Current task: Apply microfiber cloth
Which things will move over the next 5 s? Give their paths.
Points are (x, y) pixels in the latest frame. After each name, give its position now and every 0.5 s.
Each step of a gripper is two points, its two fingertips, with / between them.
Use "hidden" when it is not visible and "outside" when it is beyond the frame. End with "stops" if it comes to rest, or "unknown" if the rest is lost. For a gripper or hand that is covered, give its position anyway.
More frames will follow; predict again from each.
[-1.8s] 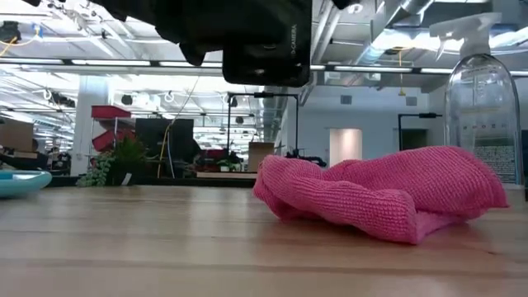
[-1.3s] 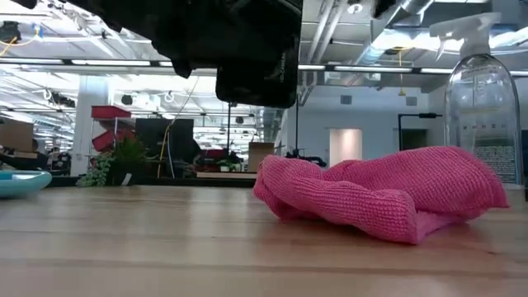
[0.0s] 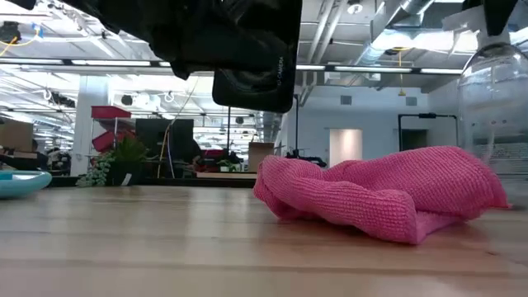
black smartphone: (259, 31) (259, 31) (220, 34) (190, 38) (167, 40) (168, 36) (172, 33) (175, 35) (177, 38) stops
pink microfiber cloth: (381, 193) (381, 193) (381, 193) (336, 191) (291, 189) (292, 190) (293, 189) (299, 186) (305, 191) stops
clear spray bottle: (500, 111) (526, 83) (469, 72) (439, 60) (433, 54) (470, 72) (414, 67) (397, 104) (415, 174) (406, 175) (409, 175)
left gripper: (272, 64)/(264, 54) (272, 64)/(264, 54) (231, 63)/(224, 53) (199, 67)/(193, 57) (175, 69)/(170, 59) (174, 61)/(169, 52) (171, 56)/(167, 47) (173, 57)/(168, 48) (181, 66)/(176, 56) (182, 68)/(177, 59) (186, 72)/(181, 62)
right gripper: (494, 35)/(500, 30) outside (361, 5)/(380, 2) outside outside outside outside outside (383, 35)/(388, 32) (359, 118)/(363, 115) (356, 157)/(360, 154)

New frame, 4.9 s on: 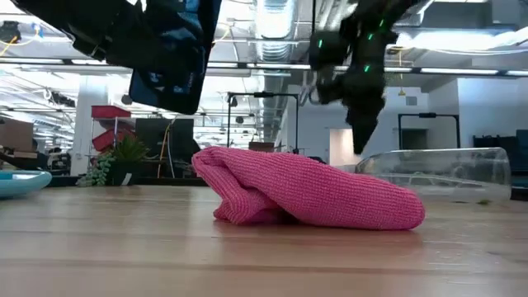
black smartphone: (177, 41) (179, 44) (179, 45) (181, 42) (184, 38) stops
clear spray bottle: (406, 176) (419, 173) (425, 165) (442, 124) (471, 65) (488, 39) (487, 66) (491, 66) stops
left gripper: (186, 72)/(181, 62) (187, 74)/(182, 64) (188, 75)/(183, 65) (190, 72)/(185, 62) (192, 66)/(187, 57) stops
right gripper: (357, 154)/(361, 151) (350, 170)/(355, 167) (346, 168)/(352, 164) outside outside outside outside outside outside outside outside

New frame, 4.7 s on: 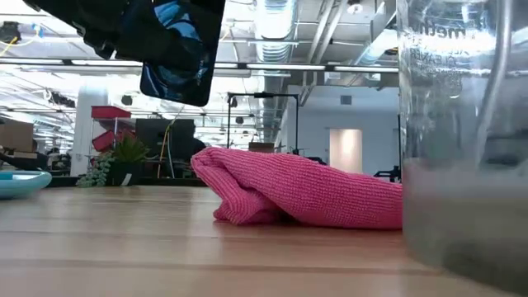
black smartphone: (186, 35) (186, 35) (198, 26) (241, 39) (307, 107) (275, 120) (243, 59) (212, 50) (210, 46) (208, 42) (206, 39)
pink microfiber cloth: (304, 191) (304, 191) (300, 188) (296, 188) (302, 196) (262, 184) stops
clear spray bottle: (491, 62) (491, 62) (466, 54) (429, 41) hidden (478, 37) (400, 78) (408, 74) (403, 74) (399, 74) (394, 74)
left gripper: (196, 65)/(191, 55) (196, 65)/(191, 55) (208, 52)/(202, 42) (251, 64)/(245, 55) (312, 147)/(309, 134) (277, 146)/(279, 136) (247, 89)/(243, 79) (216, 79)/(214, 68) (216, 75)/(213, 64) (215, 70)/(211, 60) (214, 65)/(209, 55)

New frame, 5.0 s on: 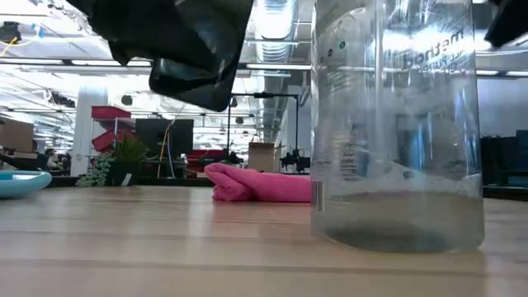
black smartphone: (206, 39) (199, 52) (192, 65) (196, 53) (200, 40) (210, 33) (221, 24) (241, 22) (246, 21) stops
clear spray bottle: (394, 74) (394, 74) (394, 74) (394, 74) (388, 75) (392, 74) (406, 71) (412, 70) (407, 70) (395, 72) (385, 77)
left gripper: (214, 65)/(209, 55) (214, 78)/(207, 68) (209, 90)/(203, 79) (213, 78)/(207, 68) (218, 66)/(212, 57) (231, 61)/(223, 51) (243, 51)/(234, 42) (262, 50)/(254, 40) (268, 49)/(260, 40) (269, 45)/(261, 36) (266, 43)/(258, 34)
right gripper: (496, 47)/(485, 38) (470, 40)/(460, 31) outside outside outside outside outside outside outside outside outside

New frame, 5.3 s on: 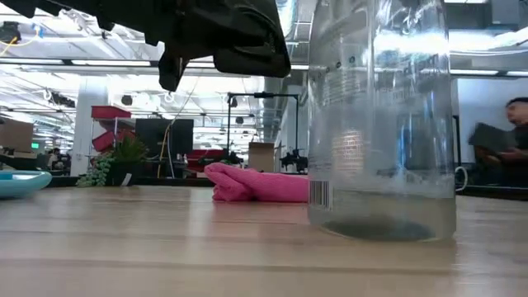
black smartphone: (243, 18) (243, 19) (244, 19) (243, 19) (241, 21) (238, 24) (235, 27) stops
clear spray bottle: (380, 81) (380, 81) (373, 78) (371, 78) (371, 78) (392, 74) (418, 70) (421, 68) (441, 59) stops
left gripper: (265, 41)/(257, 33) (265, 43)/(257, 34) (265, 44)/(257, 35) (263, 43)/(255, 35) (262, 46)/(254, 38) (259, 51)/(250, 42) (255, 56)/(247, 47) stops

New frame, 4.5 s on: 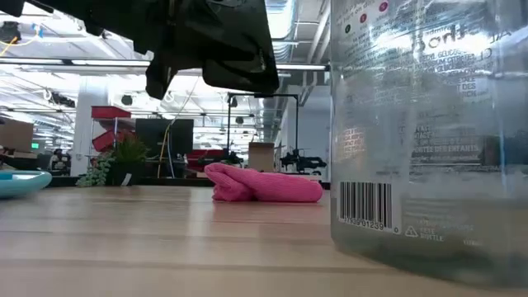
black smartphone: (233, 28) (233, 28) (233, 28) (233, 28) (231, 29) (230, 29) (236, 26) (252, 26) (252, 26) (252, 26) (245, 44)
clear spray bottle: (444, 59) (441, 60) (438, 60) (421, 60) (404, 64) (377, 71) (374, 72) (367, 74) (360, 77) (353, 79) (383, 87)
left gripper: (253, 57)/(245, 48) (253, 57)/(245, 48) (253, 57)/(245, 48) (252, 57)/(244, 48) (250, 57)/(242, 48) (250, 58)/(242, 49) (256, 54)/(248, 45) (269, 55)/(262, 46) (269, 54)/(262, 45) (268, 54)/(262, 45) (259, 68)/(253, 59)

